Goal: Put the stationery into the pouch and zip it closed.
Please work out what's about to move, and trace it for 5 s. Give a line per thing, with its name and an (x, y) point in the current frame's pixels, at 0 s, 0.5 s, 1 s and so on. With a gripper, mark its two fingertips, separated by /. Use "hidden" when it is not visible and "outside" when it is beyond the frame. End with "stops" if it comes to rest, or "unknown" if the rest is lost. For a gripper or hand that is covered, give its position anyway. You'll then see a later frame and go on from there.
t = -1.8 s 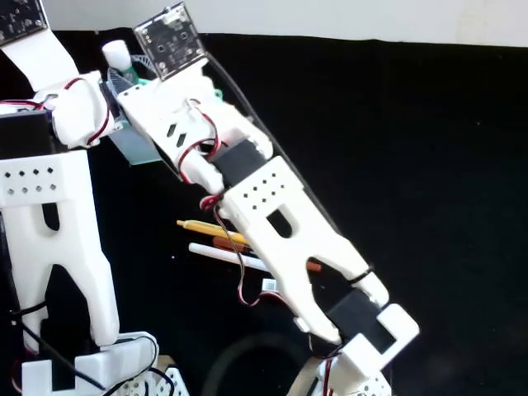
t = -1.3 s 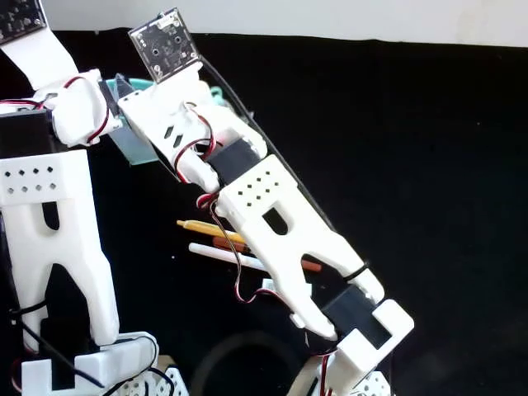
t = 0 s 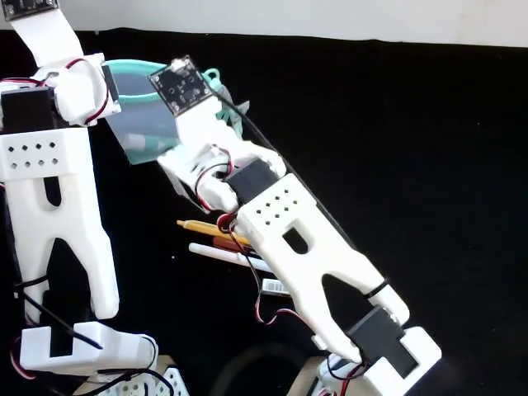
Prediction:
translucent mesh pouch with mint zipper: (161, 110) (163, 111) (166, 109) (168, 108) (170, 100) (181, 98) (194, 104) (199, 120) (202, 125) (201, 125) (195, 120)
green glue stick with white cap: (153, 144) (153, 144) (154, 141) (154, 139) (158, 131) (169, 130) (184, 136) (190, 145) (190, 148) (189, 148) (185, 144)
left gripper: (101, 82)/(96, 84) (104, 89)/(99, 90) (111, 95)/(107, 95) (119, 100)/(114, 100) (123, 97)/(118, 96) (135, 96)/(130, 95) (149, 100)/(144, 99) (147, 107)/(142, 106) (147, 106)/(142, 105) (143, 106)/(138, 105) (138, 103)/(133, 102)
right gripper: (171, 150)/(200, 134) (159, 132)/(190, 117) (161, 129)/(191, 114) (163, 125)/(193, 110) (172, 134)/(201, 119) (195, 145)/(225, 129) (228, 151)/(257, 134) (258, 143)/(281, 133) (262, 148)/(276, 142) (265, 143)/(280, 137) (263, 154)/(280, 146)

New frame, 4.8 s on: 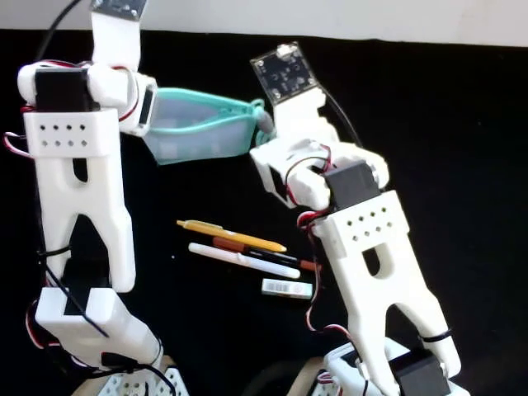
translucent mesh pouch with mint zipper: (200, 125) (189, 113) (178, 100) (173, 96) (173, 98) (173, 99) (173, 99) (173, 99) (176, 102) (184, 111) (190, 118)
green glue stick with white cap: (189, 148) (178, 138) (168, 128) (164, 125) (164, 127) (164, 128) (164, 128) (164, 128) (167, 131) (173, 139) (178, 145)
white eraser with barcode sleeve: (287, 288) (287, 288) (287, 288) hidden hidden hidden hidden hidden (249, 179) (225, 107) (202, 51)
left gripper: (141, 106)/(136, 105) (132, 98)/(127, 98) (123, 90)/(118, 91) (120, 88)/(115, 89) (120, 89)/(115, 90) (120, 91)/(116, 91) (120, 91)/(116, 92) (120, 91)/(116, 92) (125, 93)/(120, 94) (138, 99)/(133, 99) (147, 104)/(142, 104)
right gripper: (267, 140)/(283, 134) (257, 174)/(275, 164) (247, 208)/(268, 193) (250, 245)/(270, 226) (263, 284)/(278, 261) (270, 296)/(277, 278) (265, 289)/(271, 274) (255, 247)/(265, 234) (238, 177)/(253, 167) (212, 102)/(233, 95) (187, 44)/(212, 39)

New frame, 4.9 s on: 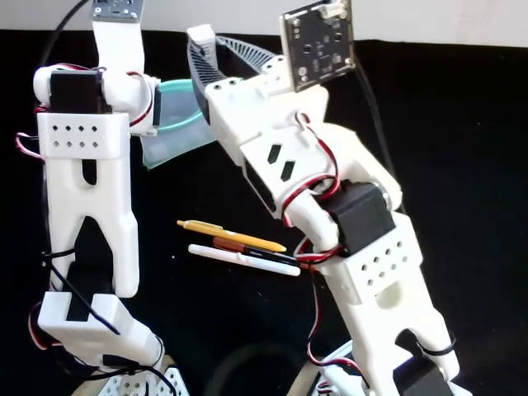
white eraser with barcode sleeve: (205, 49) (189, 57) (172, 64) hidden (163, 144) stops
yellow pen: (232, 235) (232, 235) (232, 235) (232, 235) (232, 235) (232, 235) (232, 235) hidden hidden hidden (224, 222)
left gripper: (148, 104)/(143, 104) (143, 103)/(138, 103) (138, 102)/(133, 102) (139, 102)/(134, 102) (138, 102)/(133, 102) stops
right gripper: (191, 42)/(216, 37) (175, 50)/(198, 45) (159, 57)/(179, 53) (160, 77)/(189, 70) (170, 95)/(207, 84) (175, 140)/(208, 123) (192, 219)/(214, 197) (212, 257)/(227, 233) (204, 262)/(216, 239) (196, 254)/(206, 234) (198, 245)/(203, 236)

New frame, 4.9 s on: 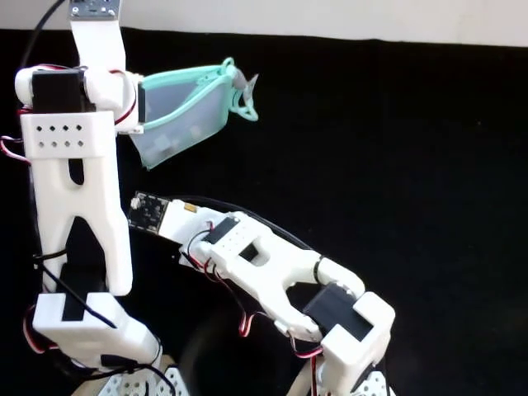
white pen: hidden hidden hidden (256, 200) (238, 160) (205, 98) (170, 40) (169, 56) (168, 73) (162, 106) (163, 111)
right gripper: (199, 246)/(203, 237) (196, 239)/(201, 231) (203, 212)/(210, 205) (212, 167)/(222, 160) (205, 97)/(220, 89) (182, 39)/(199, 35) (155, 0)/(172, 0) (150, 0)/(166, 0) (145, 0)/(161, 0) (161, 57)/(173, 53) (148, 58)/(178, 46)

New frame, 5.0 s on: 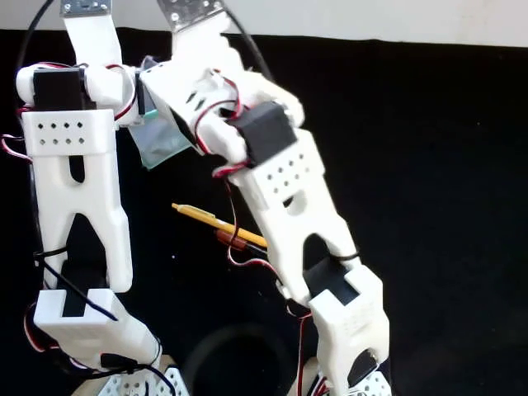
translucent mesh pouch with mint zipper: (178, 107) (178, 105) (182, 101) (188, 97) (188, 102) (186, 105) (186, 105) (187, 106) stops
green glue stick with white cap: (176, 140) (176, 141) (179, 136) (182, 129) (183, 135) (184, 139) stops
white eraser with barcode sleeve: (163, 143) (163, 143) (166, 137) (169, 131) (170, 136) (171, 141) stops
white pen: (163, 111) (165, 113) (168, 109) (171, 103) (172, 108) (172, 111) (172, 110) (173, 112) (175, 113) stops
left gripper: (132, 93)/(127, 94) (132, 89)/(127, 90) (135, 86)/(130, 86) (138, 82)/(133, 82) (139, 88)/(134, 88) stops
right gripper: (148, 58)/(178, 46) (210, 49)/(230, 41) (257, 55)/(272, 51) (300, 66)/(311, 64) (301, 78)/(311, 76) (248, 59)/(259, 56) (205, 53)/(215, 49) (192, 61)/(201, 58) (198, 64)/(206, 61) (204, 68)/(212, 65) (208, 71)/(216, 68)

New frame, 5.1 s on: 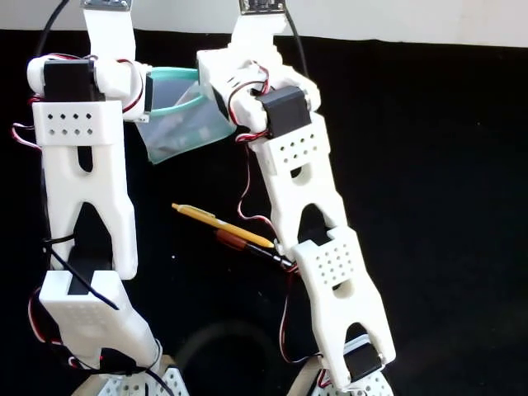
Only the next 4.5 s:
translucent mesh pouch with mint zipper: (188, 110) (186, 105) (188, 108) (186, 106) (188, 107) (186, 100) (185, 96) (184, 92) (179, 92) (173, 99)
green glue stick with white cap: (185, 141) (184, 139) (185, 141) (184, 140) (185, 141) (184, 139) (182, 134) (180, 129) (175, 129) (172, 137)
white eraser with barcode sleeve: (171, 141) (171, 141) (171, 141) (171, 141) (171, 141) (170, 140) (169, 135) (168, 130) (162, 131) (159, 138)
white pen: (177, 116) (174, 111) (176, 113) (174, 111) (175, 112) (173, 104) (174, 104) (175, 104) (172, 104) (169, 110)
left gripper: (140, 89)/(135, 89) (139, 87)/(134, 87) (141, 87)/(136, 87) (139, 87)/(134, 87) (141, 85)/(136, 85) (138, 76)/(133, 76) (135, 74)/(130, 74) (131, 72)/(127, 73) (126, 71)/(121, 72) (124, 75)/(119, 76)
right gripper: (208, 72)/(216, 68) (205, 50)/(214, 47) (200, 55)/(209, 51) (196, 43)/(205, 40) (202, 58)/(212, 54) (228, 48)/(238, 45) (253, 54)/(262, 51) (277, 59)/(286, 57) (283, 90)/(292, 87) (260, 158)/(269, 153)

